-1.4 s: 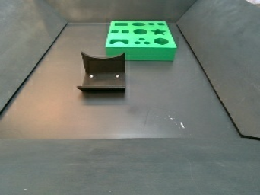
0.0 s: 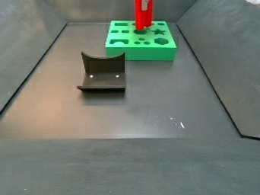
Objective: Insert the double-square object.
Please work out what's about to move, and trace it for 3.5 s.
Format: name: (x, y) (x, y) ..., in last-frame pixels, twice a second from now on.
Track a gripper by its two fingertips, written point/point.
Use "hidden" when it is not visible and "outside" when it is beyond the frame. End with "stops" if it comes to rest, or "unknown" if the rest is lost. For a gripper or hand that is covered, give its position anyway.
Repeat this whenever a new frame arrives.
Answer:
red double-square peg: (143, 13) (137, 14) (132, 14) (127, 15) (123, 16) (119, 16) (118, 22) (119, 29)
robot gripper: (145, 10)/(140, 8) (136, 12)/(134, 9) (129, 14)/(128, 11) (124, 14)/(124, 11) (119, 14)/(119, 12) (115, 15)/(116, 12) (114, 21)/(114, 18) (115, 28)/(115, 25)

